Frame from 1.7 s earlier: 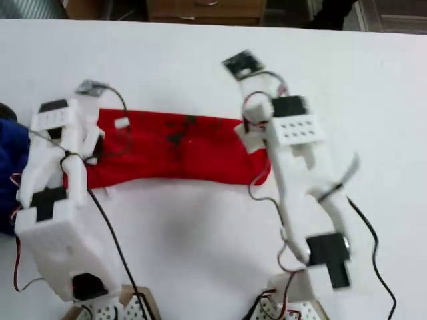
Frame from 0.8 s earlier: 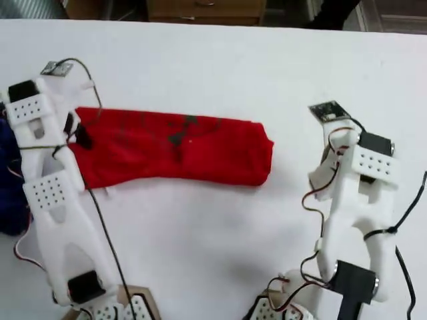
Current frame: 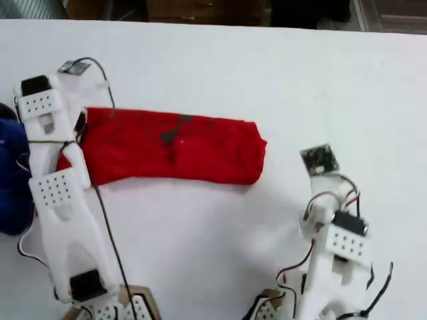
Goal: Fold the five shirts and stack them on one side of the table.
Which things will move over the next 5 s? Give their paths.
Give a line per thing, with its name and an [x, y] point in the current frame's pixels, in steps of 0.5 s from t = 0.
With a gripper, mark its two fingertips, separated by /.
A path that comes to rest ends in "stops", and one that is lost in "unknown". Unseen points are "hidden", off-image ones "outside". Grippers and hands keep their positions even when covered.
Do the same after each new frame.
red shirt: [160, 147] [180, 147] [201, 148] [221, 148] [221, 148] [221, 148] [221, 148] [217, 148] stops
left gripper: [75, 141]/[69, 143] [133, 144]/[127, 144] [190, 146]/[184, 144] [247, 148]/[242, 144] [230, 140]/[221, 137] [203, 122]/[192, 121] [195, 133]/[187, 131] [176, 133]/[169, 131] [153, 124]/[145, 124] [99, 163]/[90, 164] [68, 206]/[60, 207]
right gripper: [305, 237]/[312, 237] [309, 236]/[315, 237] [312, 236]/[319, 238] [316, 236]/[323, 238] [316, 236]/[323, 238] [316, 236]/[323, 238] [316, 236]/[323, 238] [316, 236]/[323, 238] [312, 231]/[319, 233] [274, 175]/[280, 175] [226, 136]/[232, 133]

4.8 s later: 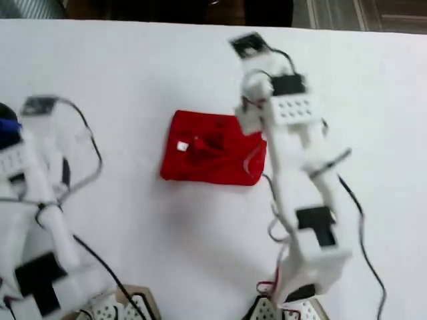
red shirt: [216, 148] [216, 148] [216, 148] [216, 152] [216, 155] [216, 159] [216, 159] [216, 159] [218, 158] stops
left gripper: [62, 193]/[53, 195] [78, 225]/[71, 225] stops
right gripper: [246, 134]/[252, 132] [196, 138]/[202, 135] [196, 149]/[202, 146] [198, 160]/[204, 157] [201, 171]/[206, 169] [210, 192]/[216, 189] [223, 179]/[229, 176] [251, 137]/[258, 136] [254, 134]/[260, 133] [257, 131]/[263, 131] [259, 129]/[265, 128]

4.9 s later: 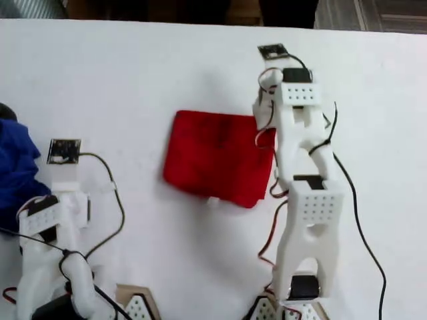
right gripper: [259, 129]/[265, 129] [257, 127]/[263, 126] [256, 124]/[262, 123] [206, 149]/[212, 146] [184, 180]/[190, 176] [194, 167]/[200, 163] [236, 176]/[242, 173] [240, 168]/[246, 166] [243, 158]/[251, 155] [240, 147]/[260, 149] [231, 152]/[248, 154]

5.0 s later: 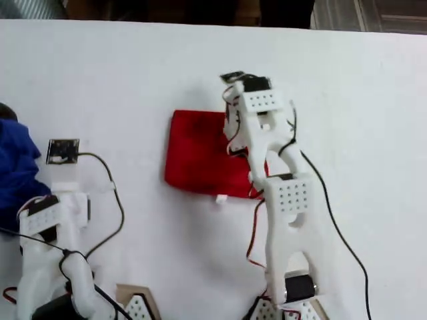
red shirt: [218, 154] [219, 151] [308, 126] [322, 123] [337, 120] [349, 118] stops
left gripper: [79, 225]/[71, 225] [79, 225]/[71, 225] [79, 225]/[71, 225] [79, 225]/[71, 225] [79, 225]/[71, 225] [79, 225]/[71, 225] [79, 225]/[71, 225] [79, 225]/[71, 225] [71, 222]/[64, 222] [33, 204]/[25, 206] outside
right gripper: [231, 152]/[248, 154] [239, 147]/[246, 149] [335, 134]/[342, 135] [347, 134]/[355, 136] [359, 135]/[369, 137] [370, 131]/[382, 134] [340, 133]/[350, 135] [298, 189]/[306, 188] [285, 230]/[292, 228] stops

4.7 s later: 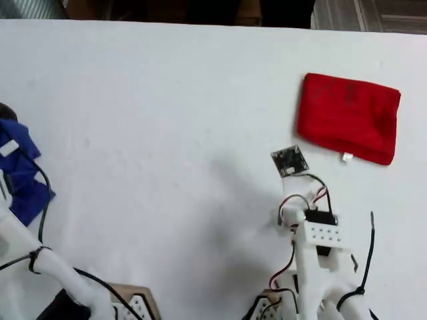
blue shirt: [19, 178] [19, 178] [21, 177] [72, 163] [161, 169] [145, 180] [135, 186] [126, 188] [65, 190] [45, 195] [42, 200]
left gripper: [10, 195]/[2, 199] outside outside [81, 142]/[74, 142] [130, 164]/[123, 160] [113, 190]/[93, 187] [97, 200]/[79, 197] [77, 200]/[71, 197] [15, 201]/[9, 202] [3, 215]/[0, 219] outside
right gripper: [284, 232]/[292, 230] [284, 232]/[292, 230] [284, 232]/[292, 230] [284, 232]/[291, 230] [282, 229]/[290, 227] [282, 229]/[290, 227] [282, 227]/[290, 226] [278, 220]/[286, 218] [207, 168]/[215, 157] [119, 175]/[124, 156] [95, 194]/[98, 169]

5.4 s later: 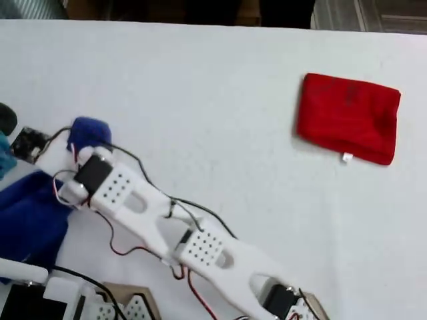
blue shirt: [43, 201] [43, 201] [43, 201] [43, 201] [44, 200] [54, 194] [117, 168] [193, 137] [185, 164] [170, 177] [154, 189]
left gripper: outside outside outside outside [5, 219]/[1, 221] [29, 221]/[23, 221] [85, 187]/[79, 184] [148, 143]/[142, 139] [111, 159]/[105, 155] [86, 188]/[79, 187] [60, 217]/[54, 219]
right gripper: [81, 205]/[87, 180] [90, 199]/[92, 177] [91, 195]/[93, 175] [98, 196]/[99, 179] [120, 173]/[122, 157] [151, 139]/[157, 127] [219, 114]/[228, 108] [296, 91]/[309, 90] [306, 88]/[320, 88] [258, 151]/[270, 145] [209, 214]/[220, 202]

